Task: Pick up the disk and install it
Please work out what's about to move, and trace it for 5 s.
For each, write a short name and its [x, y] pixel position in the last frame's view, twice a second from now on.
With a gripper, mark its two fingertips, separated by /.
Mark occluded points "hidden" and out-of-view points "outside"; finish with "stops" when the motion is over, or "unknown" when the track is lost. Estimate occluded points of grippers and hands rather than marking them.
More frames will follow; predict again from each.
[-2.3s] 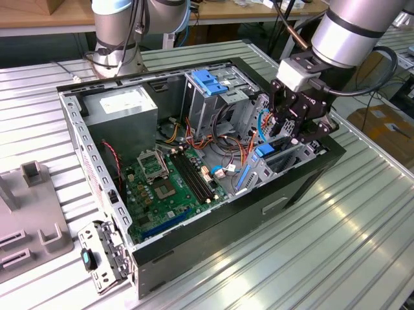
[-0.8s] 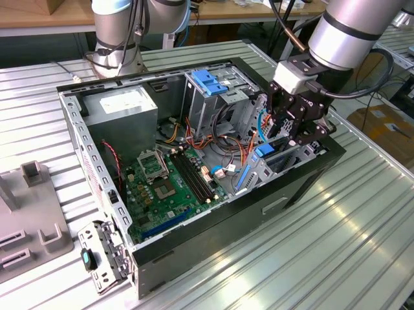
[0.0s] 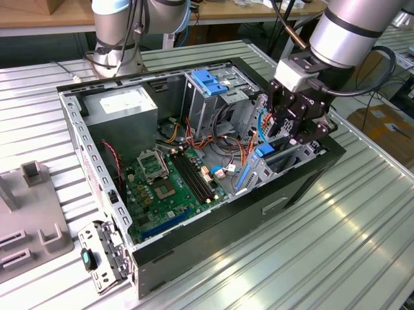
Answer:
gripper: [274, 135]/[285, 147] [276, 130]/[288, 142] [277, 130]/[288, 142] [276, 130]/[288, 142] [277, 129]/[289, 141] [279, 127]/[291, 139] [280, 126]/[292, 138] [278, 122]/[290, 134] [280, 115]/[293, 127] [280, 113]/[293, 125] [280, 110]/[292, 122]

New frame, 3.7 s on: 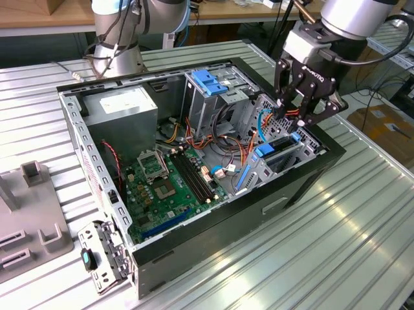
gripper: [280, 119]/[292, 131] [280, 114]/[293, 126] [280, 112]/[293, 124] [279, 109]/[291, 120] [278, 105]/[290, 116] [277, 101]/[288, 112] [275, 99]/[287, 110] [275, 100]/[287, 110] [275, 101]/[286, 112] stops

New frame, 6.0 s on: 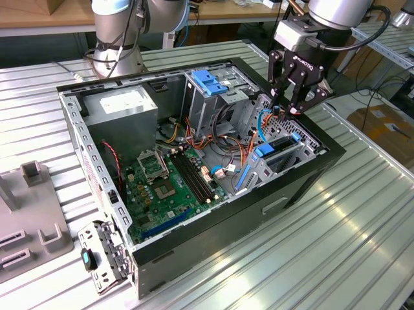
gripper: [274, 107]/[286, 118] [275, 107]/[286, 118] [277, 110]/[282, 115] [279, 112]/[281, 114] [279, 112]/[281, 114] [280, 112]/[283, 114] [280, 117]/[282, 119] [279, 122]/[281, 124] stops

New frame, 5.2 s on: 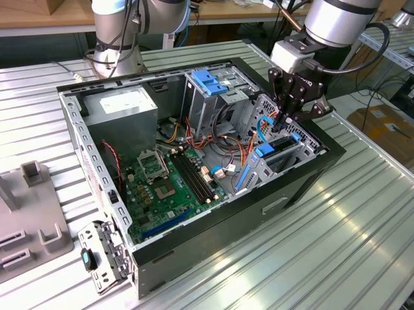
gripper: [279, 124]/[282, 126] [281, 124]/[283, 126] [281, 126]/[283, 128] [280, 128]/[282, 130] [280, 129]/[283, 131] [281, 129]/[283, 132] [282, 130]/[284, 132] stops

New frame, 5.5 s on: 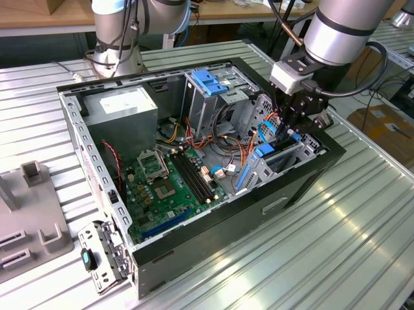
gripper: [282, 133]/[284, 135] [281, 134]/[284, 136] [281, 134]/[284, 136] [281, 135]/[283, 137] [280, 136]/[282, 138] [280, 137]/[282, 139] [276, 133]/[286, 143] [275, 131]/[288, 144] [276, 128]/[289, 142] [278, 124]/[292, 137] [279, 122]/[293, 136]

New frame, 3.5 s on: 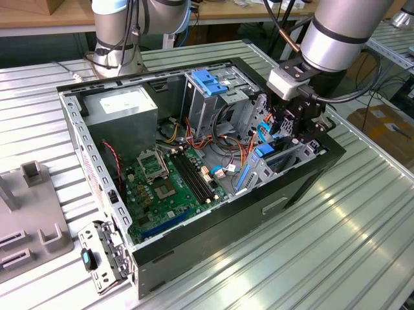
gripper: [275, 131]/[288, 144] [276, 128]/[289, 142] [278, 124]/[292, 137] [279, 122]/[293, 136] [279, 122]/[293, 135] [280, 122]/[293, 135] [280, 120]/[294, 134] [281, 120]/[295, 134] [282, 120]/[296, 133] [284, 122]/[298, 135] [284, 123]/[298, 136]

